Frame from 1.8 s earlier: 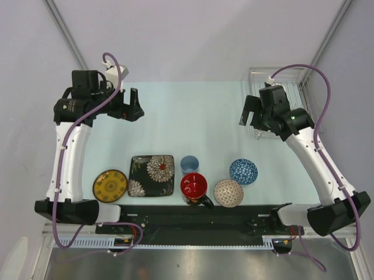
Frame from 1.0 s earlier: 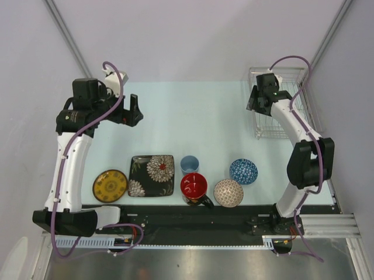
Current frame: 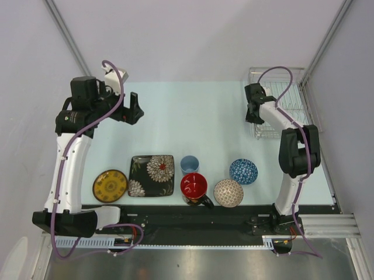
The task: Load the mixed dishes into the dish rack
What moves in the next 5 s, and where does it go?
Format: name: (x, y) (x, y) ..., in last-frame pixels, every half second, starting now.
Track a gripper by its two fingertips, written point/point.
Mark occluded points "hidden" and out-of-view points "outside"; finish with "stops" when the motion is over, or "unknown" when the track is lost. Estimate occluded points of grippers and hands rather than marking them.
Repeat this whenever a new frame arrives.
wire dish rack: (280, 103) (269, 104) (267, 105) (265, 105) (265, 105) (265, 105) (265, 105) (265, 105) (265, 105) (265, 106) (275, 121)
robot's left gripper: (124, 105)/(143, 112) (126, 107)/(145, 115) (125, 109)/(144, 119) (130, 110)/(148, 118) stops
robot's right gripper: (253, 122)/(256, 123) (228, 109)/(235, 110) (205, 99)/(215, 100) (244, 109)/(260, 110) (235, 131)/(249, 124) (237, 135)/(249, 128) (244, 135)/(244, 135) (239, 127)/(246, 123) (236, 128)/(251, 120) (240, 132)/(249, 127) (235, 128)/(235, 128)

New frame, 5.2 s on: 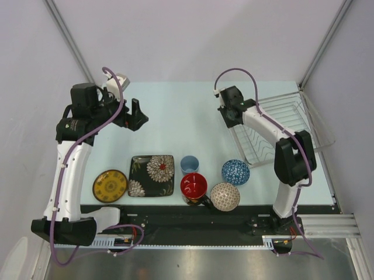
wire dish rack: (279, 128) (257, 108) (231, 104) (225, 104) (225, 104) (225, 104) (224, 104) (223, 107) (219, 111) (218, 115) (218, 116)
robot's left gripper: (130, 109)/(148, 118) (128, 113)/(146, 122) (134, 120)/(151, 128) (167, 118)/(182, 124) (177, 116)/(192, 121) (179, 119)/(193, 124) (178, 119)/(192, 124) (169, 118)/(184, 123) (158, 114)/(174, 119) (158, 110)/(175, 114) (167, 112)/(182, 119)
robot's right gripper: (231, 124)/(231, 124) (212, 106)/(212, 106) (177, 109)/(186, 106) (226, 79)/(239, 79) (254, 87)/(266, 88) (268, 92)/(280, 93) (270, 103)/(273, 103) (269, 117)/(272, 117) (258, 129)/(264, 129) (246, 137)/(263, 137) (240, 130)/(260, 131)

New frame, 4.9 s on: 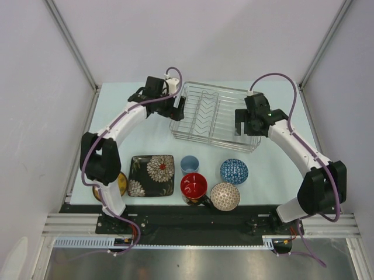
robot's left gripper: (167, 111)/(183, 117) (165, 117)/(181, 123) (164, 121)/(179, 127) (164, 123)/(179, 130) (162, 125)/(178, 131) (160, 114)/(176, 120) (157, 114)/(174, 120) (150, 110)/(168, 116) (148, 110)/(166, 116) (146, 109)/(164, 115) (143, 108)/(162, 114)
robot's right gripper: (240, 133)/(260, 133) (237, 136)/(258, 138) (239, 168)/(260, 172) (240, 171)/(257, 176) (238, 171)/(252, 176) (235, 170)/(249, 175) (221, 167)/(243, 168) (220, 168)/(236, 167) (218, 172)/(233, 171) (221, 172)/(227, 172) (225, 171)/(225, 171)

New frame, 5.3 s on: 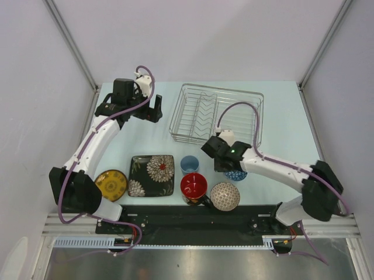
blue patterned bowl: (234, 168) (224, 146) (194, 109) (189, 96) (188, 102) (191, 104) stops
robot's left gripper: (143, 109)/(161, 115) (143, 109)/(161, 115) (141, 112)/(159, 118) (140, 115)/(158, 121) (138, 116)/(157, 122) stops
robot's right gripper: (222, 166)/(222, 166) (219, 135)/(219, 135) (193, 100)/(193, 100) (189, 88)/(189, 88) (188, 95)/(188, 95) (192, 96)/(192, 98) (188, 92)/(193, 101) (186, 105)/(206, 105) (221, 174)/(241, 169) (215, 215)/(233, 201) (217, 208)/(234, 197)

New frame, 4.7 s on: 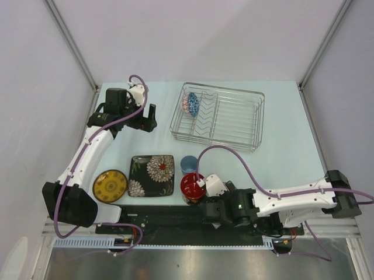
brown lattice-patterned bowl: hidden hidden (230, 190) (230, 184) (230, 174) (229, 165) (194, 137) (178, 124) (180, 124) (183, 126) (184, 125)
robot's left gripper: (138, 119)/(156, 124) (137, 117)/(156, 123) (137, 117)/(156, 123) (137, 117)/(156, 123) (137, 117)/(156, 123) (137, 117)/(156, 123) (136, 116)/(155, 122) (135, 116)/(154, 122) (135, 118)/(154, 124) (134, 118)/(153, 124) (125, 121)/(144, 128)
robot's right gripper: (216, 215)/(233, 202) (217, 209)/(234, 198) (218, 198)/(235, 190) (219, 199)/(232, 193) (227, 191)/(227, 191) (218, 171)/(218, 171) (185, 123)/(185, 123) (176, 115)/(176, 115) (179, 116)/(179, 116) (181, 120)/(183, 123) (186, 115)/(192, 118)

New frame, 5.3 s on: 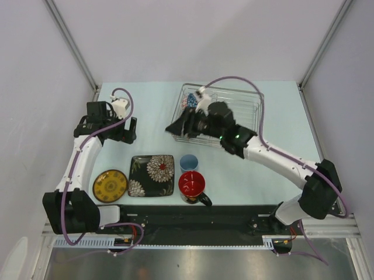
black mug with red interior: (193, 187) (193, 187) (193, 187) (193, 187) (193, 187) (194, 187) (196, 187) (207, 126) (197, 106) (193, 98) (186, 101)
robot's left gripper: (117, 132)/(136, 137) (119, 135)/(137, 141) (121, 142)/(138, 149) (121, 140)/(138, 147) (121, 136)/(138, 143) (121, 135)/(138, 142) (120, 130)/(138, 137) (136, 105)/(149, 111) (160, 117)/(158, 120) (177, 129)/(176, 133) (185, 121)/(189, 123)
robot's right gripper: (167, 129)/(174, 129) (169, 175)/(179, 171) (171, 170)/(181, 164) (173, 189)/(181, 180) (181, 193)/(189, 185) (184, 196)/(187, 193) (188, 192)/(188, 191) (210, 126)/(210, 125) (201, 103)/(202, 104) (200, 94)/(200, 94) (192, 98)/(192, 98)

